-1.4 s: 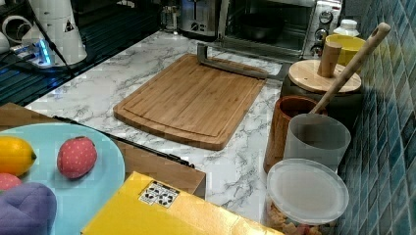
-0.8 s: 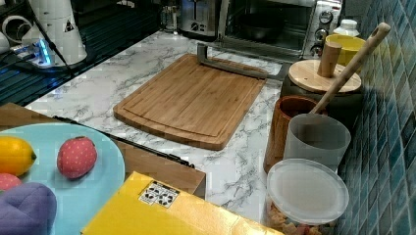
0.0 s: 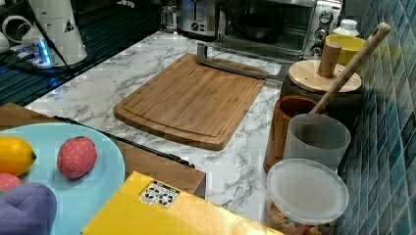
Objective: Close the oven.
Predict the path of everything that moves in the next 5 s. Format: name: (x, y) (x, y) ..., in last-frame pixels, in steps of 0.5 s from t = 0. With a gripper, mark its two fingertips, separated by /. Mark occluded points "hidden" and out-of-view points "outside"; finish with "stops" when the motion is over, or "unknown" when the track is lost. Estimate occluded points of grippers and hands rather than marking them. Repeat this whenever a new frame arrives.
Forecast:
toaster oven door: (248, 56) (248, 56) (248, 56) (248, 56) (248, 56) (248, 56) (248, 56) (248, 56) (248, 55) (252, 44) (257, 34)
robot gripper: (215, 10)/(220, 10) (219, 22)/(225, 23) (218, 37)/(225, 38) (218, 52)/(225, 54) (219, 61)/(227, 63) (222, 61)/(230, 62) (225, 61)/(233, 62) (227, 61)/(236, 61) (227, 59)/(236, 60) (235, 42)/(241, 43) (240, 32)/(244, 33)

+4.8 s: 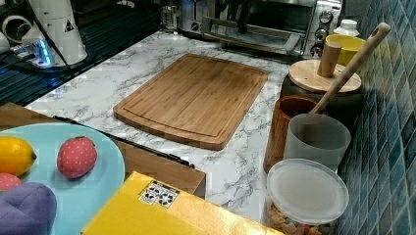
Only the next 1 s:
toaster oven door: (254, 37) (261, 29) (266, 25)

